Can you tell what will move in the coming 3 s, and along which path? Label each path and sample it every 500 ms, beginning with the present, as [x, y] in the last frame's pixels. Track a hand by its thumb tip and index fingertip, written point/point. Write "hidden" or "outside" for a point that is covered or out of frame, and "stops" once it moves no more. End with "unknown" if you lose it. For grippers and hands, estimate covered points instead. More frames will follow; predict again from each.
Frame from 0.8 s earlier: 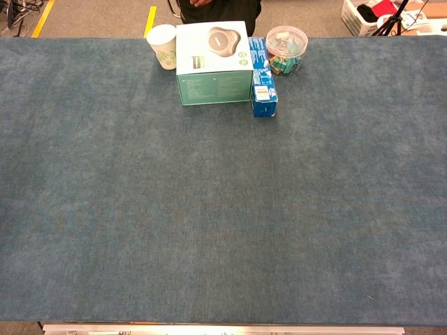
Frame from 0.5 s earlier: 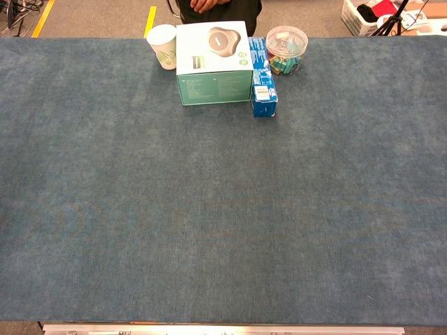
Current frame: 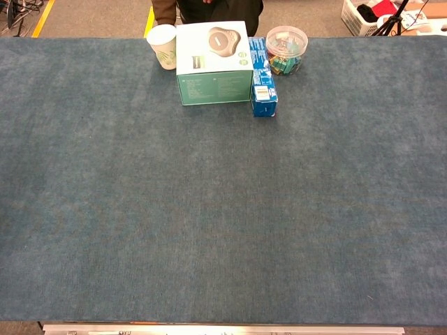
left robot hand: outside outside [50, 135]/[45, 108] [86, 126]/[61, 137] [66, 77]/[54, 140] [27, 43]/[35, 117] [52, 72]/[50, 147]

